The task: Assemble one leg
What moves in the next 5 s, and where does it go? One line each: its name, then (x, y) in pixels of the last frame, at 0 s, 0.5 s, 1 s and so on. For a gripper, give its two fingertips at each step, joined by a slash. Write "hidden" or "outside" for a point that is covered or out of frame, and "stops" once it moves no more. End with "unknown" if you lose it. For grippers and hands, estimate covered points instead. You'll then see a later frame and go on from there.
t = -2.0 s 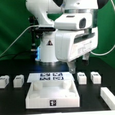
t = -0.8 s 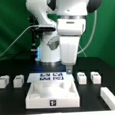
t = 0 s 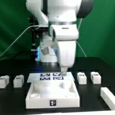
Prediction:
white square tabletop: (53, 94) (53, 94) (53, 94) (54, 94) (55, 93) (59, 96) (79, 99) (83, 101) stops
gripper: (63, 75)/(60, 68) (54, 85)/(52, 78) (54, 87)/(52, 81) (53, 84)/(53, 83) (53, 84)/(53, 83) (55, 86)/(55, 85) (75, 89)/(75, 89) (79, 93)/(78, 92) (79, 92)/(78, 92) (79, 96)/(77, 89) (80, 97)/(76, 88)

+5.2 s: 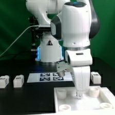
white table leg: (96, 78) (96, 78) (96, 78) (96, 78) (96, 78) (96, 78) (96, 78) (96, 78) (97, 77) (97, 77) (98, 73)
gripper: (80, 97)/(76, 88) (80, 89)/(80, 82) (91, 81)/(101, 76) (91, 80)/(107, 77) (92, 76)/(108, 74) (90, 75)/(105, 75) (91, 74)/(106, 75) (92, 77)/(106, 78) (91, 77)/(106, 78) (95, 78)/(102, 78) (95, 77)/(102, 77)

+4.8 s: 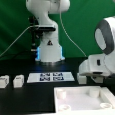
white table leg: (97, 77) (99, 67) (102, 60) (107, 59) (108, 62) (109, 65) (110, 68) (114, 72) (114, 72) (108, 78) (106, 87)
gripper: (95, 78)/(102, 78) (97, 68)/(104, 68) (98, 55)/(106, 55) (106, 55)/(114, 55) (100, 57)/(110, 56) (102, 56)/(111, 55) (106, 63)/outside (112, 67)/outside (111, 66)/outside (105, 72)/(114, 71) (102, 81)/(112, 80)

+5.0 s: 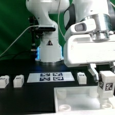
white table leg: (106, 87) (107, 91) stops
gripper: (102, 81)/(112, 80) (104, 86)/(114, 85) (103, 87)/(113, 86) (99, 89)/outside (97, 89)/outside (97, 90)/outside (97, 85)/outside (95, 85)/outside (96, 91)/outside (99, 90)/outside (102, 89)/(113, 90)

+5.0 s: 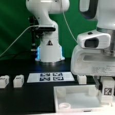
white table leg: (107, 92) (106, 93) (106, 94) (107, 94) stops
gripper: (102, 89)/(113, 90) (102, 91)/(113, 93) (103, 90)/(110, 94) (106, 90)/(109, 95) (103, 88)/outside (99, 90)/outside (96, 93)/outside (102, 92)/(113, 93) (104, 91)/(112, 95) (110, 92)/(112, 96) (106, 90)/outside

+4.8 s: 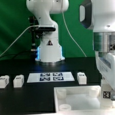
gripper: (108, 91)/(113, 97) (101, 90)/outside (96, 92)/outside (97, 93)/(114, 93) (100, 93)/(111, 95) (100, 92)/(107, 96) (102, 91)/(104, 95) (98, 91)/outside (93, 93)/outside (96, 94)/(112, 95) (100, 94)/(110, 96)

